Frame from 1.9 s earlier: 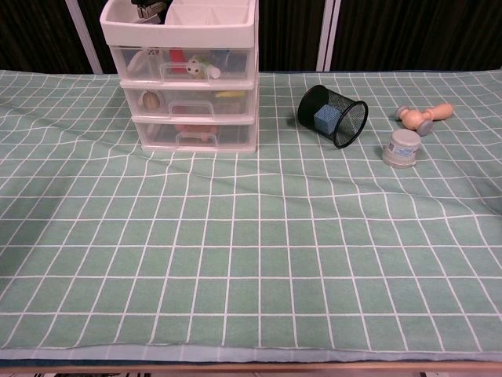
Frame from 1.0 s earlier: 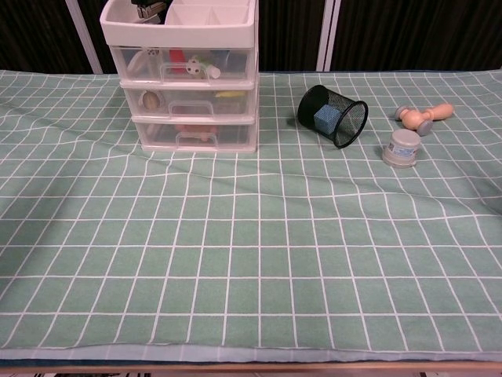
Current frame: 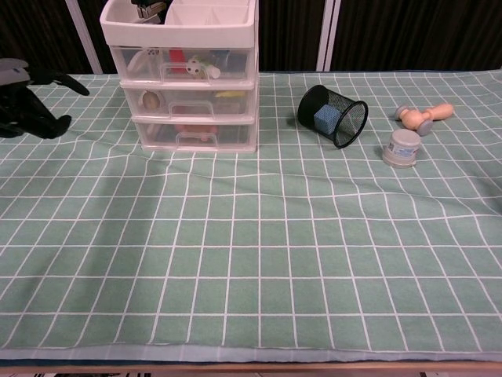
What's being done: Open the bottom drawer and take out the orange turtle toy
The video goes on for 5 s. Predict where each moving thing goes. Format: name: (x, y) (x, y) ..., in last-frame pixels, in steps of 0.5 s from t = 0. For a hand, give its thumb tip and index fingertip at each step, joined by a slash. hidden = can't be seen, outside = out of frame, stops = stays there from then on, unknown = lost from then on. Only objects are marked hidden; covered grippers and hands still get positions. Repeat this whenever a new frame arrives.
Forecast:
white plastic drawer cabinet: (188, 72) (188, 72) (188, 72) (188, 72) (188, 72) (191, 71) (198, 73) (201, 77) (203, 81) stops
clear plastic drawer: (198, 132) (198, 132) (198, 132) (198, 132) (198, 132) (200, 131) (206, 134) (209, 141) (210, 149) (212, 152) (212, 152)
orange turtle toy: (196, 128) (196, 128) (196, 128) (196, 128) (196, 128) (199, 127) (204, 131) (207, 138) (209, 145) stops
black five-fingered robot hand: (88, 93)/(69, 118) (166, 122)/(156, 134) (197, 136)/(193, 145) (210, 143)/(208, 151) (213, 145)/(213, 151) (220, 143)/(222, 150) (228, 146)/(227, 153) (229, 155)/(225, 162) (226, 165)/(219, 173) (220, 171)/(211, 180) (224, 137)/(211, 152)

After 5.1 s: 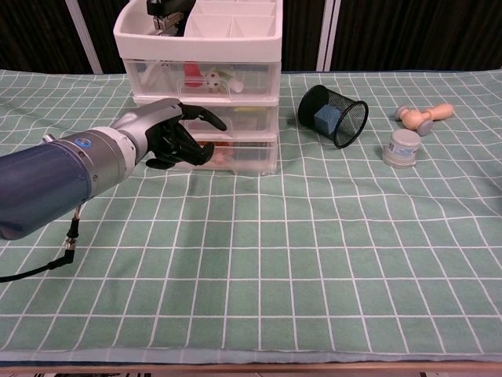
clear plastic drawer: (212, 152) (212, 152) (211, 155) (205, 164) (198, 178) (192, 185) stops
orange turtle toy: (211, 148) (211, 148) (211, 149) (206, 157) (196, 174) (191, 185) (188, 188) (188, 188) (189, 188) (190, 188) (189, 175)
black five-fingered robot hand: (225, 129)/(211, 145) (218, 140)/(205, 154) (208, 150)/(196, 163) (196, 166)/(184, 175) (184, 188)/(169, 190) (175, 197)/(158, 200) (180, 167)/(172, 196) (179, 162)/(171, 185) (184, 169)/(177, 187) (188, 174)/(183, 190) (188, 161)/(181, 173)

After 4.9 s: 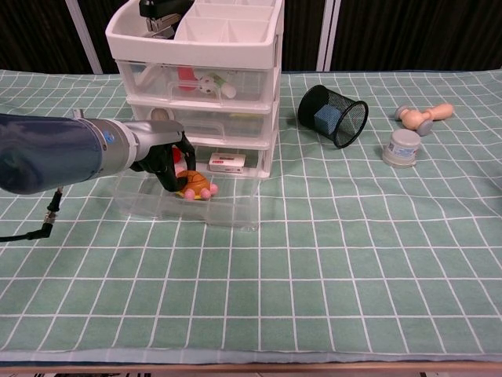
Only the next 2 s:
orange turtle toy: (193, 185) (174, 137) (86, 154) (41, 210) (52, 233)
black five-fingered robot hand: (192, 170)/(185, 182) (174, 121)/(164, 135) (87, 138)/(73, 151) (39, 185)/(25, 203) (39, 173)/(22, 210)

